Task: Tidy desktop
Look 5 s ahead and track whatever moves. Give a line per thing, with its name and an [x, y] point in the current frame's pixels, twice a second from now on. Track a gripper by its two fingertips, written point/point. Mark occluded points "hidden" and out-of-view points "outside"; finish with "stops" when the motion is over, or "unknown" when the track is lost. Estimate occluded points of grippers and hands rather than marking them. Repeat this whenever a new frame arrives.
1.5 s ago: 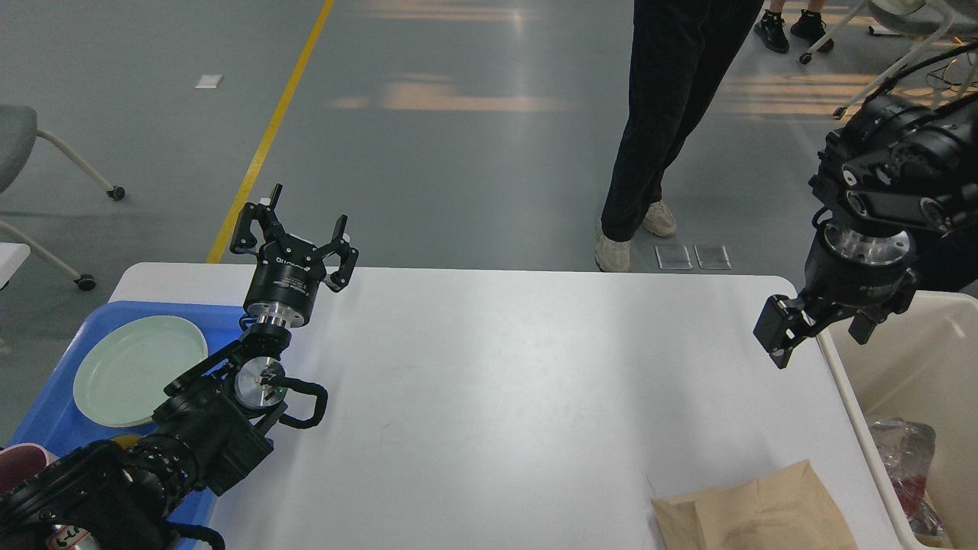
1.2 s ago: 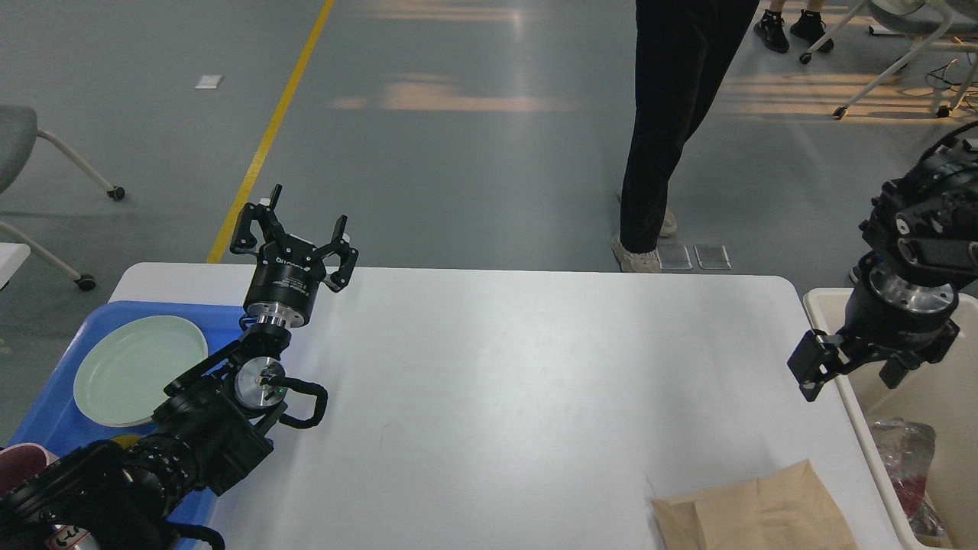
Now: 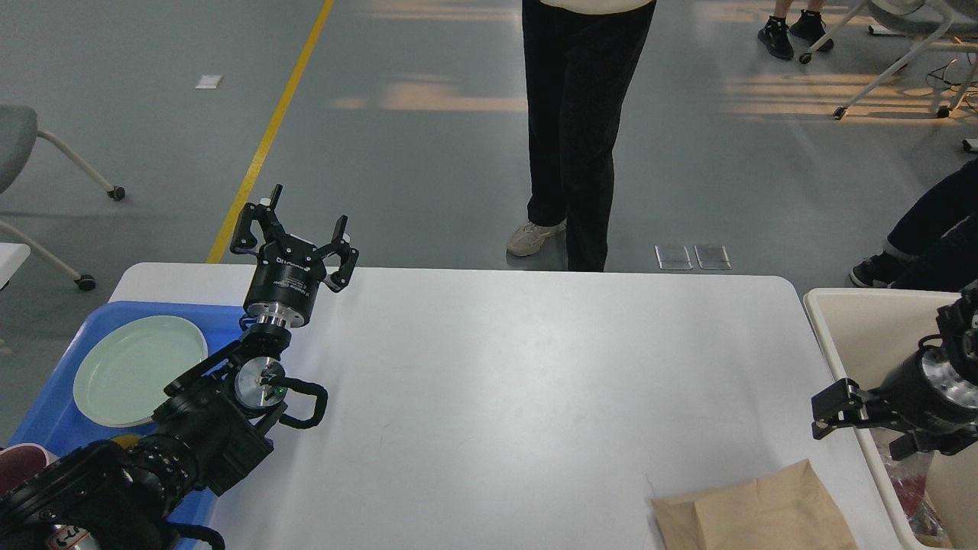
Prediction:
brown paper bag: [758, 529] [758, 529] [758, 529] [753, 535] [761, 541] [783, 509] [830, 393] [877, 277] [967, 224] [971, 272] [976, 325]
robot's right gripper: [816, 433]/[888, 450] [795, 451]/[863, 475] [774, 469]/[836, 494] [795, 484]/[795, 484] [801, 489]/[801, 489] [804, 442]/[804, 442] [822, 301]/[822, 301] [929, 165]/[929, 165] outside outside outside

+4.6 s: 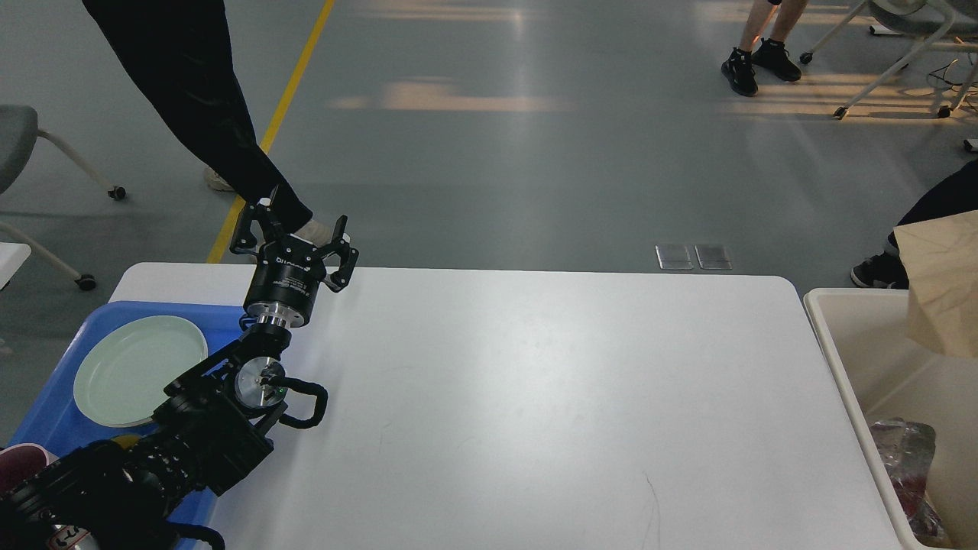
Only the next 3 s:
brown paper bag: [972, 284] [976, 328] [967, 353] [926, 430] [920, 442] [920, 442] hidden
robot's right gripper: outside outside outside outside [897, 195]/[954, 224] [720, 125]/[741, 171] [693, 116]/[675, 171]

